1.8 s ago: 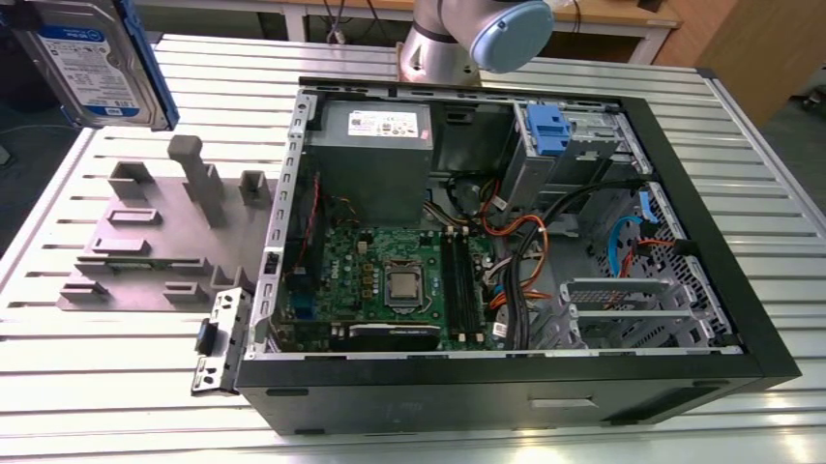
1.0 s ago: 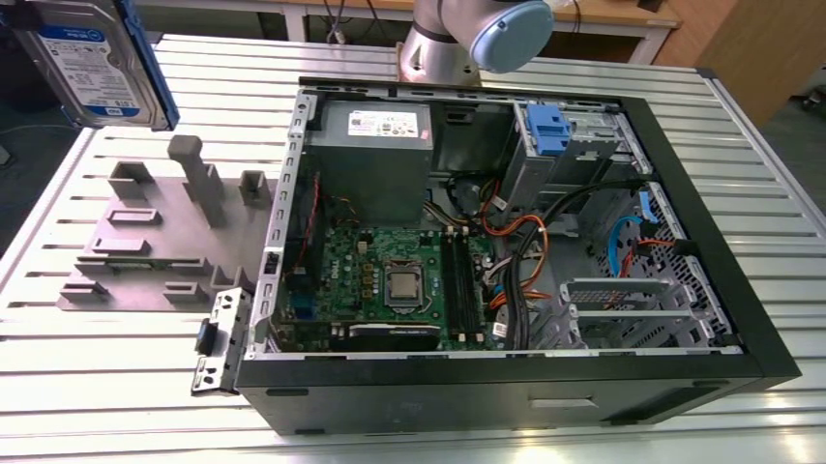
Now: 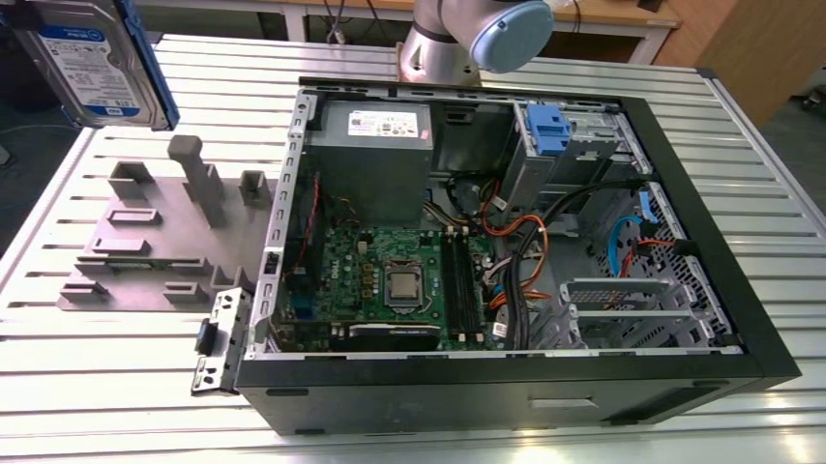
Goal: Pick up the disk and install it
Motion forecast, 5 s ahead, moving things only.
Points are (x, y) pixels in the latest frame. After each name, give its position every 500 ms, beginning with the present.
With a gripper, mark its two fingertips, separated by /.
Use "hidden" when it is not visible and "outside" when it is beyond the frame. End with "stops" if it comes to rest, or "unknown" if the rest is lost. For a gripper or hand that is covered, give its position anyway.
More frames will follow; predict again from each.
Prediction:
hard disk in blue caddy: (92, 62) (88, 56) (86, 52) (85, 50) (83, 48) (83, 46) (83, 44) (81, 39) (77, 34) (82, 31) (86, 29)
gripper: (48, 17)/(33, 31) (44, 10)/(28, 24) (40, 2)/(23, 16) outside/(20, 11) outside/(20, 10) outside/(21, 10) outside/(22, 8) outside/(18, 2) outside outside outside

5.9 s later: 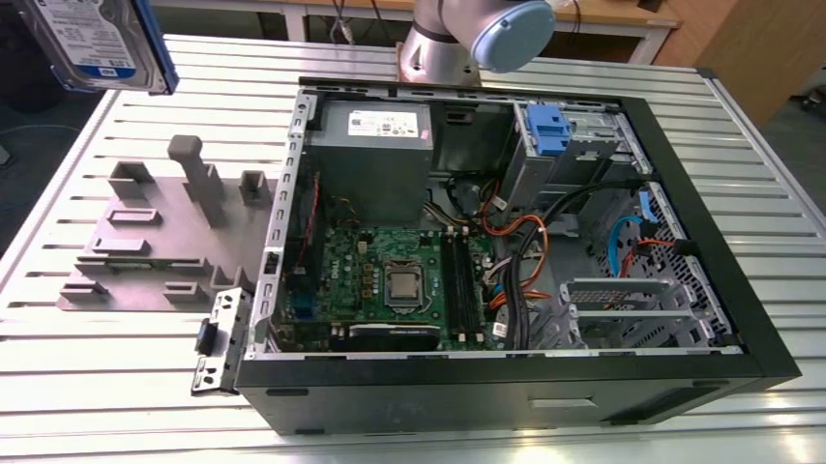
hard disk in blue caddy: (93, 26) (103, 27) (117, 27) (131, 28) (144, 28) (153, 29) (161, 29) (167, 30) (167, 31) (172, 32) (182, 32)

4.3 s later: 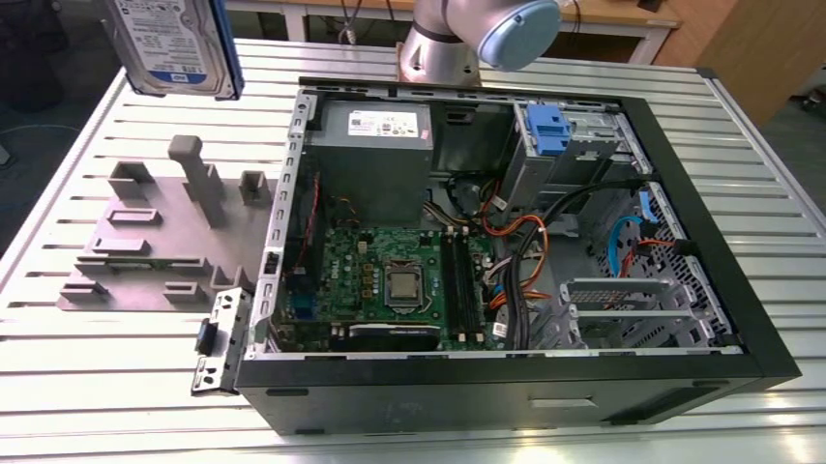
hard disk in blue caddy: (168, 32) (178, 32) (181, 30) (179, 26) (177, 27) (175, 28) (177, 30) (190, 31) (209, 32) (221, 32) (223, 32)

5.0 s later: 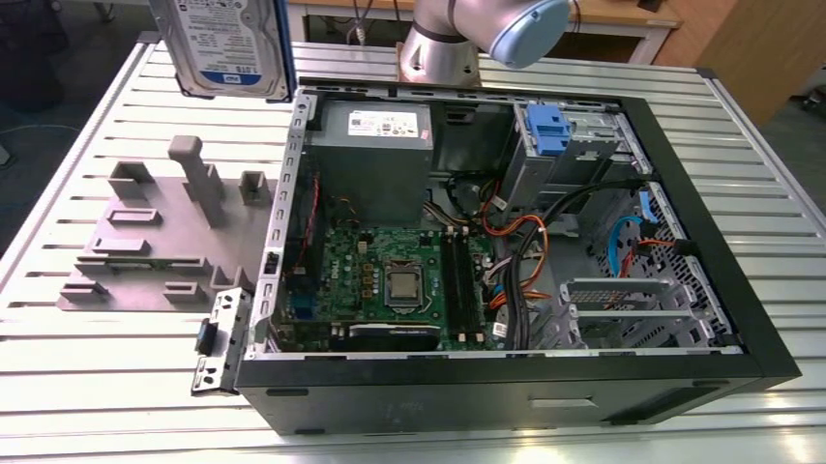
hard disk in blue caddy: (223, 32) (226, 32) (229, 32) (230, 32) (231, 32) (231, 32) (231, 32) (234, 32) (237, 32) (241, 32) (244, 32)

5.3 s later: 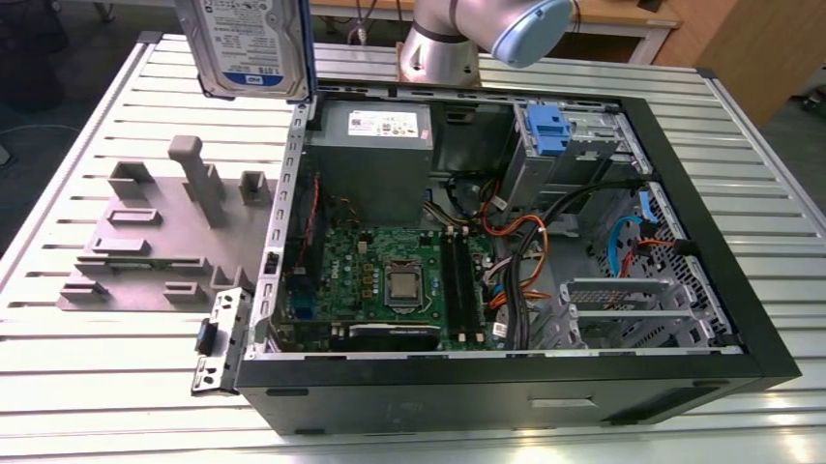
hard disk in blue caddy: (246, 32) (251, 32) (255, 32) (257, 32) (259, 32) (261, 32) (262, 32) (267, 32) stops

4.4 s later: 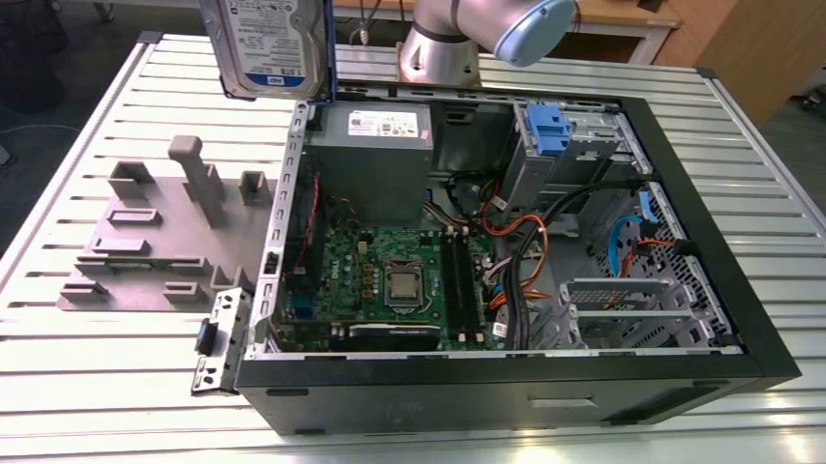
hard disk in blue caddy: (270, 32) (270, 32) (271, 32) (275, 32) (280, 34) (279, 36) (280, 39) stops

